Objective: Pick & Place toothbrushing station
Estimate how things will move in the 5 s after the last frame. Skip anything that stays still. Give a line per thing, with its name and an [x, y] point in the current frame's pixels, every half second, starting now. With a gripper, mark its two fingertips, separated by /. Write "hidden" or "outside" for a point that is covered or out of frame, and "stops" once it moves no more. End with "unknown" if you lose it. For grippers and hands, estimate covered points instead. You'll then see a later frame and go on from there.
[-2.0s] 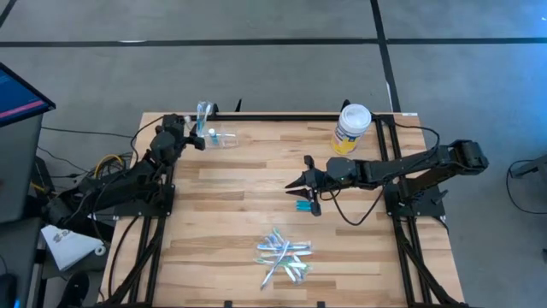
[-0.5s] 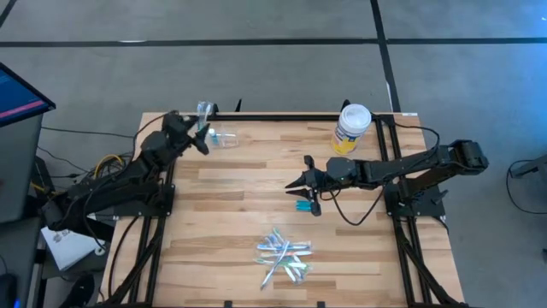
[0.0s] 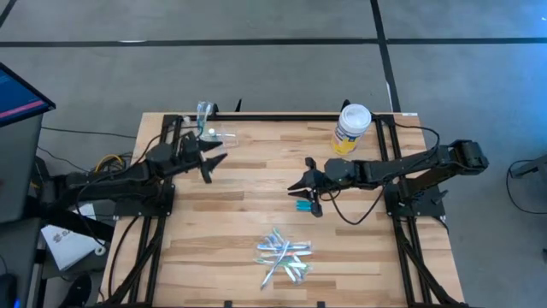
robot's left gripper: [223, 143]/[227, 153] [233, 169]/[234, 181] [242, 191]/[241, 203] [245, 207]/[243, 219] [245, 211]/[242, 224] stops
robot's right gripper: [288, 194]/[288, 190] [291, 203]/[291, 199] [294, 213]/[293, 210] [298, 228]/[296, 225] [293, 241]/[292, 238] [290, 243]/[288, 240] [290, 243]/[288, 237] [290, 243]/[287, 235] [290, 243]/[288, 236] [287, 245]/[285, 239] [286, 248]/[284, 242]

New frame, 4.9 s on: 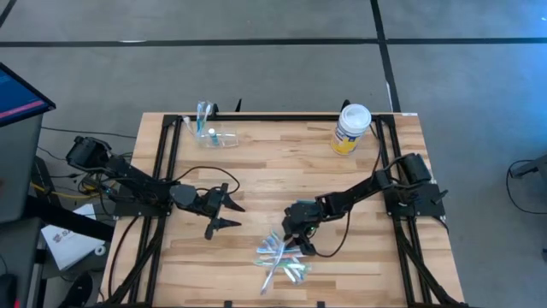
wrapped pale blue toothbrush: [274, 267] [275, 263] [275, 260] [275, 256] [273, 248] [271, 241] [269, 234] [269, 230] [268, 228] [268, 227] [256, 210]
robot's left gripper: [245, 212]/[242, 224] [245, 212]/[242, 224] [245, 212]/[242, 224] [245, 212]/[242, 224] [245, 211]/[242, 223] [255, 213]/[252, 225] [268, 221]/[264, 232] [269, 218]/[266, 230] [269, 215]/[269, 219] [269, 216]/[269, 216] [258, 202]/[258, 203]
robot's right gripper: [286, 248]/[284, 242] [285, 247]/[283, 242] [284, 242]/[284, 242] [282, 231]/[282, 231] [278, 220]/[278, 220] [269, 217]/[269, 217] [269, 215]/[269, 215] [265, 209]/[265, 209] [264, 206]/[264, 206] [265, 205]/[265, 204] [267, 194]/[267, 191]

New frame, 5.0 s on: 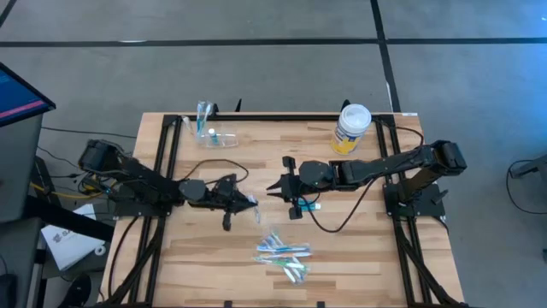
wrapped pale blue toothbrush: [256, 210] [243, 184] [232, 167] [222, 152] [212, 136] [205, 129] [197, 124] [195, 122] [199, 122] [203, 122] [204, 122]
robot's left gripper: [258, 202]/[258, 203] [242, 173]/[242, 173] [235, 157]/[235, 157] [223, 142]/[223, 142] [211, 126]/[211, 126] [199, 114]/[200, 115] [194, 111]/[194, 111] [191, 110]/[191, 111] [199, 112]/[200, 112] [202, 115]/[202, 116] [203, 119]/[205, 119]

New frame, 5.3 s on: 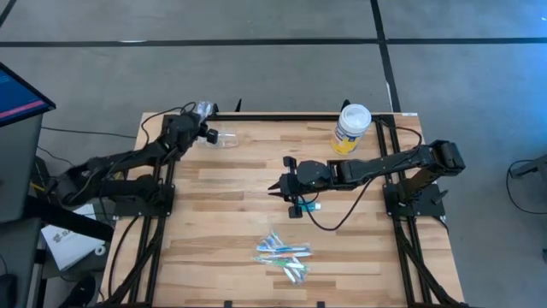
robot's left gripper: [200, 117]/[205, 118] [198, 116]/[206, 119] [195, 114]/[203, 116] [204, 113]/[211, 117] [233, 143]/[235, 149] [241, 180]/[241, 187] [240, 200]/[238, 207] [245, 211]/[243, 219] [249, 214]/[247, 222] stops
robot's right gripper: [269, 193]/[268, 190] [269, 193]/[268, 189] [269, 192]/[268, 189] [269, 192]/[268, 189] [269, 193]/[269, 189] [274, 206]/[273, 203] [281, 224]/[280, 220] [279, 245]/[278, 241] [277, 251]/[276, 248] stops

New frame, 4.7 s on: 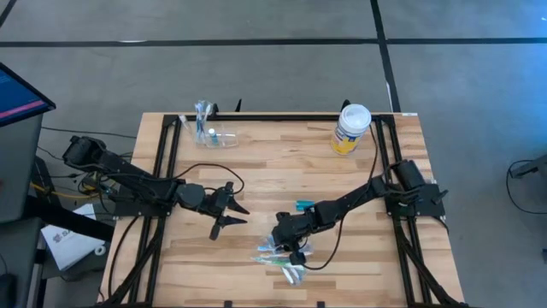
wrapped bright blue toothbrush: [283, 248] [282, 248] [282, 248] [283, 248] [281, 246] [275, 241] [268, 232] [259, 219] [252, 204] [249, 197] [248, 195]
robot's left gripper: [249, 214]/[247, 222] [249, 214]/[247, 221] [249, 214]/[247, 221] [249, 214]/[247, 221] [249, 214]/[247, 221] [249, 214]/[247, 221] [250, 213]/[248, 221] [252, 205]/[250, 214] [252, 200]/[251, 209] [250, 196]/[249, 205] [248, 194]/[248, 200]
robot's right gripper: [276, 250]/[276, 247] [274, 251]/[272, 246] [275, 250]/[273, 243] [277, 249]/[276, 244] [278, 246]/[278, 246] [270, 242]/[270, 242] [265, 232]/[265, 232] [256, 219]/[256, 219] [249, 205]/[249, 205] [247, 196]/[247, 196] [246, 193]/[246, 193]

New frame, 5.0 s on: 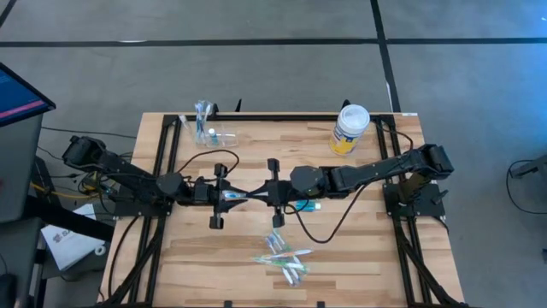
wrapped bright blue toothbrush: [248, 195] [250, 192] [250, 191] [240, 177] [230, 156] [220, 125] [222, 119] [223, 114] [224, 113] [226, 113] [231, 114]
robot's left gripper: [248, 194]/[248, 200] [247, 194]/[247, 200] [248, 193]/[248, 193] [248, 187]/[248, 188] [236, 150]/[236, 150] [227, 123]/[227, 123] [228, 113]/[228, 113] [230, 111]/[230, 112] [231, 116]/[231, 116] stops
robot's right gripper: [246, 193]/[246, 193] [246, 190]/[246, 190] [247, 191]/[247, 191] [254, 188]/[254, 180] [263, 194]/[263, 189] stops

